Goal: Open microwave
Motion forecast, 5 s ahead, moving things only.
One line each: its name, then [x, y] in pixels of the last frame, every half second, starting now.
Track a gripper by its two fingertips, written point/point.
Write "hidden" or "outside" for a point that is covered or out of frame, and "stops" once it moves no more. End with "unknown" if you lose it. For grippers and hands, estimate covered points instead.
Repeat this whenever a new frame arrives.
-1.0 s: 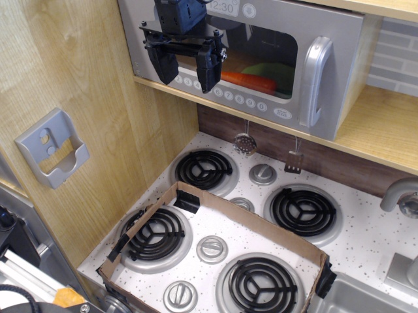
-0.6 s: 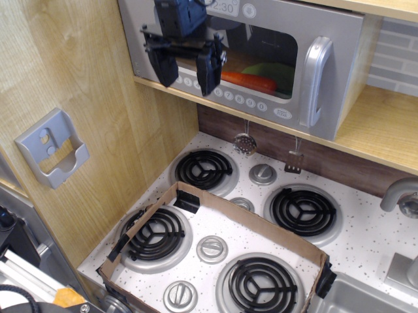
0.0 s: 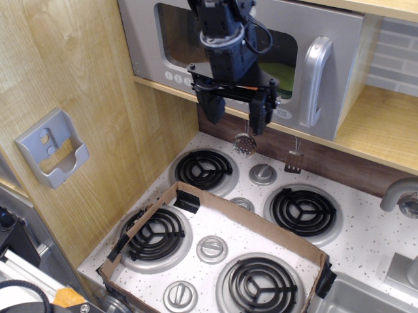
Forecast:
gray microwave door: [239, 57] [239, 57] [239, 57] [237, 59] [236, 61] [231, 67] [233, 66] [233, 66] [233, 66] [220, 76] [199, 93]
black robot gripper: [214, 123]/[257, 134] [254, 115]/[301, 129] [275, 93]/[323, 107] [277, 105]/[312, 115] [280, 118]/[300, 124] [231, 145]/[275, 153] [269, 205]/[333, 211] [349, 162]/[410, 177] [383, 125]/[417, 150] [324, 133]/[370, 159] [266, 143]/[311, 166]

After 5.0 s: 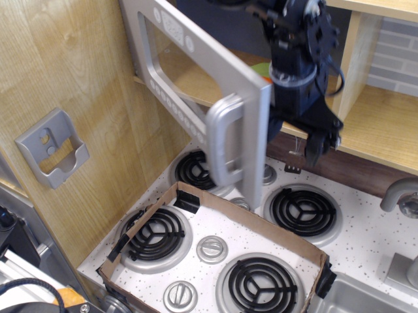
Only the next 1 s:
gray microwave door: [199, 93] [120, 115] [63, 123]
black robot gripper: [266, 143]/[311, 166] [209, 160]/[256, 178] [159, 164]/[205, 173]

